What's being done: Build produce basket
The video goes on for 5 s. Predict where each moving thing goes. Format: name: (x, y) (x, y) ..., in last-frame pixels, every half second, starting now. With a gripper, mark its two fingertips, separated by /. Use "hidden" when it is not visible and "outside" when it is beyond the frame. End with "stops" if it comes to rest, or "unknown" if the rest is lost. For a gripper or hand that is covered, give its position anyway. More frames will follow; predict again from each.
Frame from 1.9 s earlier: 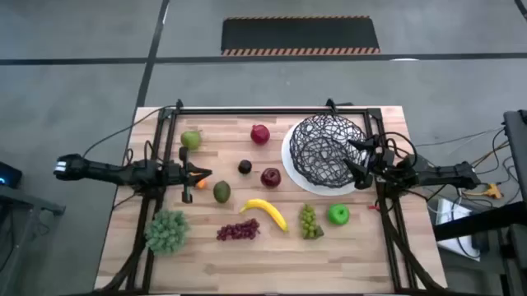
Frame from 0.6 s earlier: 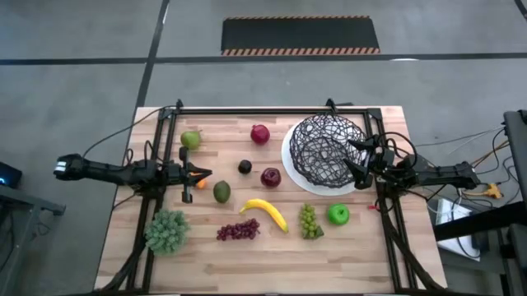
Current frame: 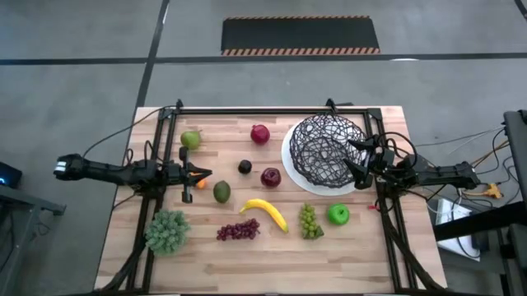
robot's left gripper: (214, 174)/(215, 174) (214, 174)/(215, 174) (214, 174)/(215, 174) (214, 174)/(215, 174) (211, 170)/(211, 170) (206, 167)/(206, 168) (217, 164)/(217, 165) (231, 166)/(231, 167) (251, 168)/(251, 169) (260, 171)/(260, 171) (242, 179)/(242, 179)

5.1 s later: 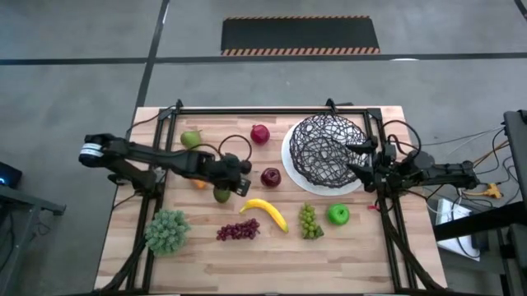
dark plum: (245, 167) hidden hidden hidden hidden hidden hidden hidden hidden (317, 150) (324, 153)
robot's left gripper: (241, 186)/(242, 186) (249, 184)/(249, 184) (244, 169)/(244, 175) (247, 158)/(246, 172) (246, 161)/(245, 174) (247, 162)/(246, 175) (246, 163)/(245, 174) (259, 149)/(260, 161) (295, 137)/(298, 151) (316, 141)/(319, 155) (322, 147)/(325, 160)
robot's right gripper: (343, 165)/(343, 149) (343, 165)/(343, 149) (343, 165)/(343, 149) (342, 166)/(342, 150) (342, 166)/(342, 150) (342, 166)/(343, 150) (342, 166)/(342, 150) (342, 166)/(343, 150) (347, 172)/(345, 154) (353, 181)/(348, 161) (353, 181)/(347, 162)

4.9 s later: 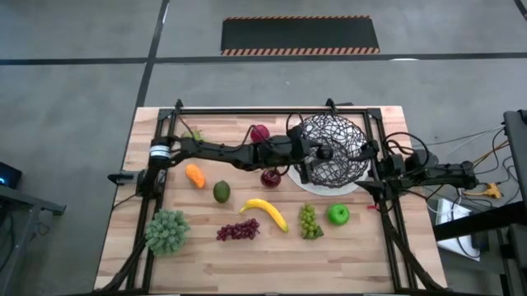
dark plum: (325, 153) (317, 151) (313, 148) (309, 145) (312, 149) (331, 171) (326, 173) stops
robot's left gripper: (322, 145)/(326, 158) (314, 142)/(319, 153) (304, 135)/(311, 145) (303, 136)/(310, 146) (303, 136)/(312, 149) (304, 136)/(313, 150) (309, 140)/(317, 157) (313, 156)/(318, 176) (305, 162)/(308, 182) (283, 160)/(287, 180) (267, 159)/(271, 178)
robot's right gripper: (353, 181)/(347, 162) (353, 181)/(347, 162) (352, 182)/(347, 162) (352, 181)/(347, 162) (352, 181)/(347, 163) (352, 181)/(347, 163) (350, 181)/(346, 163) (349, 182)/(345, 164) (347, 181)/(344, 164) (339, 180)/(337, 165) (327, 179)/(325, 166)

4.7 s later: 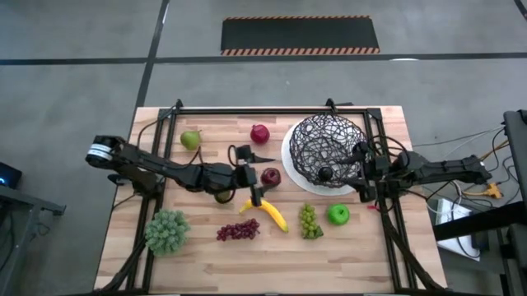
robot's left gripper: (275, 160)/(279, 179) (265, 159)/(270, 178) (264, 159)/(269, 178) (258, 153)/(263, 173) (238, 145)/(246, 163) (230, 140)/(239, 158) (228, 143)/(236, 161) (224, 141)/(232, 160) stops
robot's right gripper: (334, 179)/(332, 165) (324, 179)/(322, 166) (318, 180)/(316, 166) (306, 179)/(304, 165) (287, 168)/(289, 154) (269, 150)/(275, 139) (257, 135)/(268, 121) (248, 132)/(258, 119) (247, 132)/(258, 119) (249, 132)/(260, 120) (251, 137)/(263, 125)

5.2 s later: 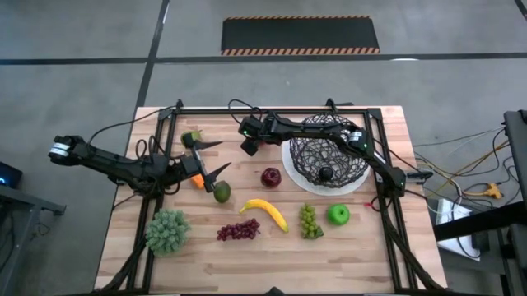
red pomegranate: (260, 136) (260, 133) (264, 118) (293, 139) (309, 156) (311, 161) (313, 167) stops
robot's left gripper: (223, 143)/(231, 161) (223, 143)/(231, 161) (223, 143)/(231, 161) (226, 146)/(233, 165) (244, 157)/(248, 178) (281, 161)/(284, 181) (302, 158)/(306, 178) stops
robot's right gripper: (252, 137)/(262, 126) (251, 134)/(260, 123) (260, 122)/(270, 109) (295, 144)/(302, 128) (318, 164)/(320, 145) (324, 169)/(325, 149) (323, 174)/(322, 154) (324, 176)/(323, 156) (322, 176)/(322, 156) stops

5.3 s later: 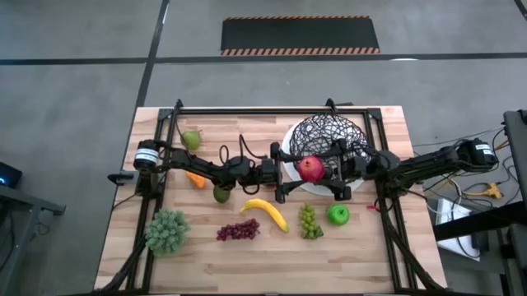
robot's right gripper: (318, 178)/(316, 155) (315, 177)/(314, 154) (303, 175)/(303, 155) (302, 169)/(302, 162) (302, 165)/(302, 165) (302, 167)/(302, 161) (306, 169)/(306, 157) (307, 166)/(308, 155) (308, 161)/(308, 160) stops

